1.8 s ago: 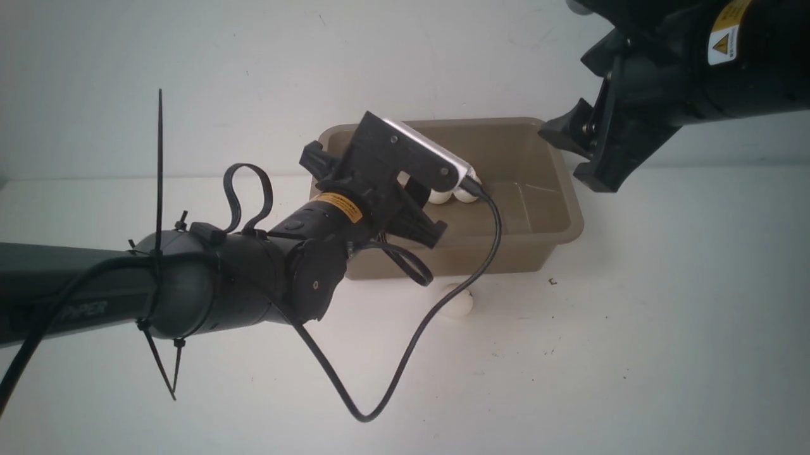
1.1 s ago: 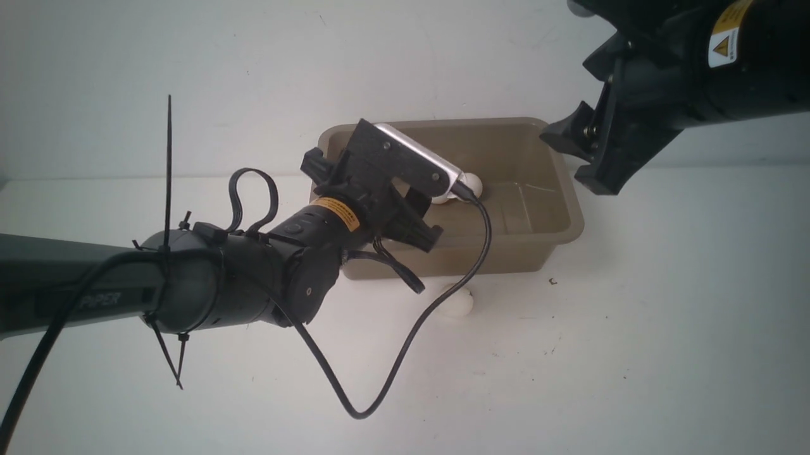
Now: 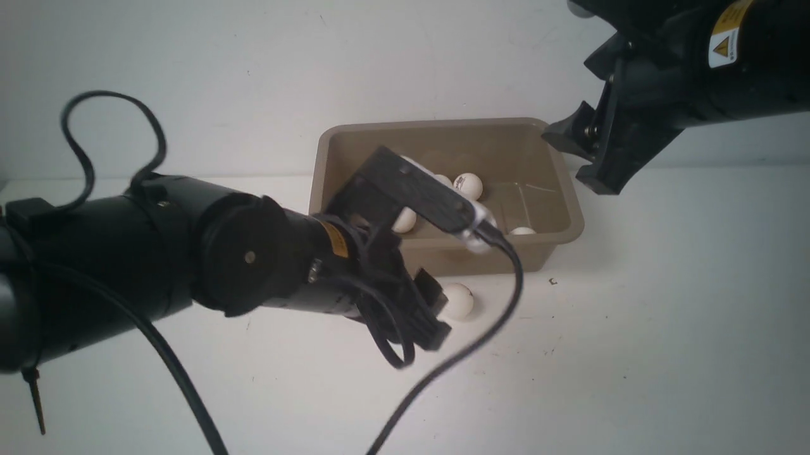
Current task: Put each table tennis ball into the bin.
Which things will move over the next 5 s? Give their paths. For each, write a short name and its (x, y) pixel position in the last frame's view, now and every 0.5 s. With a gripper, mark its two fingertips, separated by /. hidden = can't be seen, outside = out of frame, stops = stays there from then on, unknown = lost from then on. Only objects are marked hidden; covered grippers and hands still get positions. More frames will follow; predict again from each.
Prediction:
white table tennis ball: (401, 217) hidden hidden (457, 228) (441, 223) (430, 222) (429, 226) (433, 233) stops
robot's left gripper: (400, 276)/(435, 302) (426, 286)/(457, 313) (434, 287)/(465, 309) (433, 293)/(465, 312) (459, 295)/(492, 315) (454, 302)/(493, 327) (452, 312)/(491, 336) (455, 297)/(495, 319) (457, 304)/(490, 322) (471, 321)/(471, 321) (477, 303)/(477, 303)
robot's right gripper: (559, 132)/(594, 73) (558, 132)/(594, 73) (564, 125)/(599, 65) (601, 32)/outside outside outside stops

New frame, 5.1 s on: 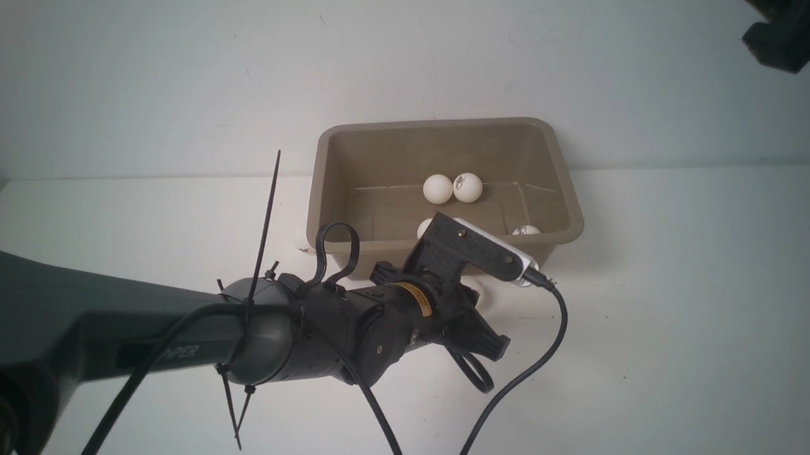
white table tennis ball: (467, 293) (466, 294) (467, 298) hidden hidden (466, 301) (465, 300) (464, 300) hidden hidden (394, 186)
robot's left gripper: (477, 304)/(478, 304) (455, 306)/(494, 327) (454, 307)/(494, 325) (458, 290)/(499, 307) (456, 283)/(497, 299) (453, 296)/(493, 311) (454, 294)/(494, 308) (465, 296)/(490, 306) (472, 289)/(499, 301) (527, 265)/(556, 283) (406, 173)/(433, 182)

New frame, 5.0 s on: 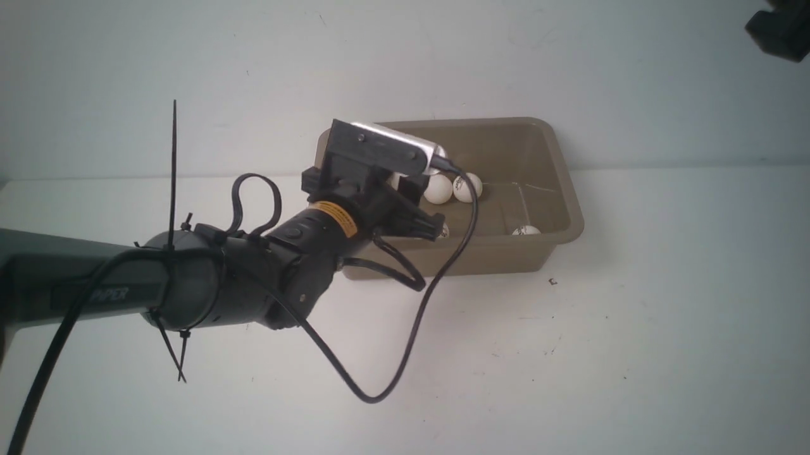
white table tennis ball: (434, 233) (434, 233) (453, 217) (463, 210) stops
white table tennis ball: (394, 186) hidden (358, 252) (358, 251) (358, 250) hidden hidden hidden hidden hidden hidden
robot's left gripper: (406, 173)/(433, 182) (406, 170)/(440, 190) (315, 164)/(352, 181) (225, 114)/(271, 136) (342, 138)/(393, 168) (351, 307)/(395, 345) (239, 277)/(276, 318) (166, 201)/(212, 221) (265, 271)/(300, 282) (272, 284)/(294, 312) (259, 291)/(290, 308)

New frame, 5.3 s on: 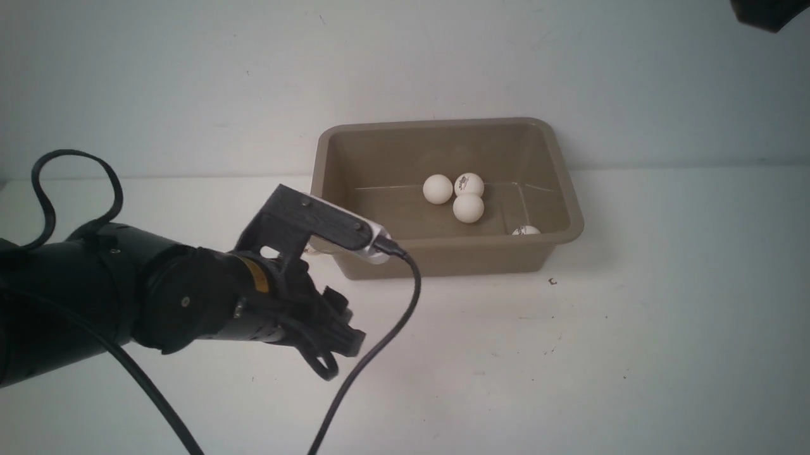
robot's left gripper: (313, 305)/(344, 321) (379, 225)/(409, 240) (277, 148)/(306, 163) (215, 197)/(238, 210) (257, 207)/(281, 235) (272, 213)/(288, 246) (283, 214)/(298, 243) (293, 225)/(308, 252) (293, 223)/(307, 251) (292, 208)/(309, 235) (303, 215)/(322, 244)

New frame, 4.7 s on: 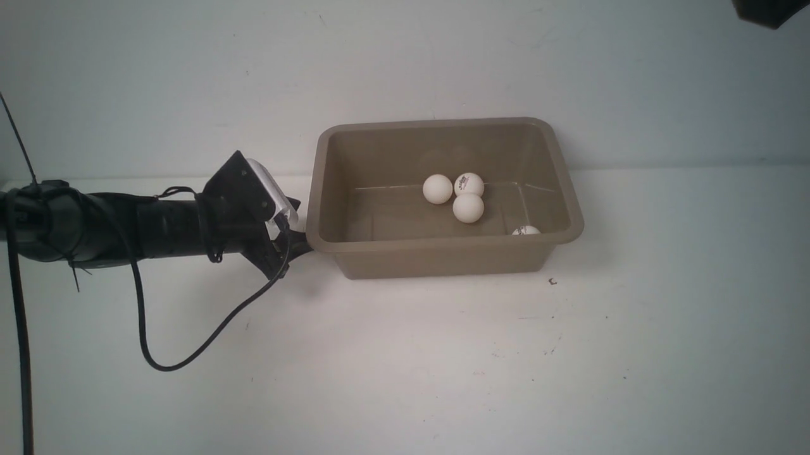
white table tennis ball: (438, 188) (438, 188) (438, 188) (441, 189) (446, 190) (447, 190) (447, 187) (454, 185) (468, 188) (480, 187) (487, 186)
white table tennis ball: (468, 187) (468, 187) (469, 187) (473, 187) (477, 187) (477, 187) (483, 187) (502, 184) (517, 180) stops
white table tennis ball: (310, 239) (310, 239) (312, 237) (315, 234) (309, 204) (327, 166) (389, 179) (413, 189) (408, 190) (412, 190) (415, 190)
robot's left gripper: (300, 209)/(319, 238) (303, 219)/(322, 248) (309, 221)/(322, 241) (324, 224)/(337, 243) (297, 205)/(311, 223) (312, 149)/(325, 169) (363, 168)/(377, 200) (264, 146)/(282, 172) (279, 169)/(295, 191) (316, 171)/(333, 193) (319, 191)/(336, 211)

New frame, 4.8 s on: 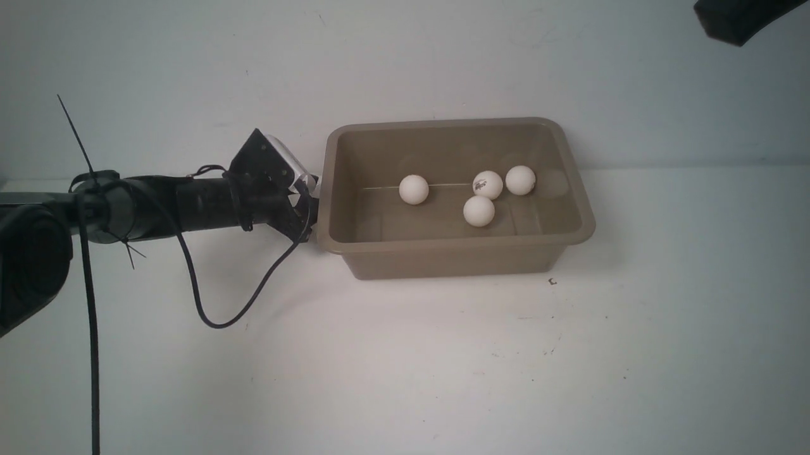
white table tennis ball: (324, 198) (332, 179) (340, 159) (395, 198) (406, 219) (417, 212) (430, 221) (444, 233) (453, 236) (448, 230) (442, 227)
robot's left gripper: (318, 182)/(335, 203) (322, 193)/(336, 209) (296, 145)/(308, 160) (392, 192)/(403, 214) (337, 92)/(365, 124) outside/(361, 26) outside outside outside outside outside
robot's right gripper: outside outside outside outside outside outside outside (763, 449)/outside outside outside (800, 429)/outside

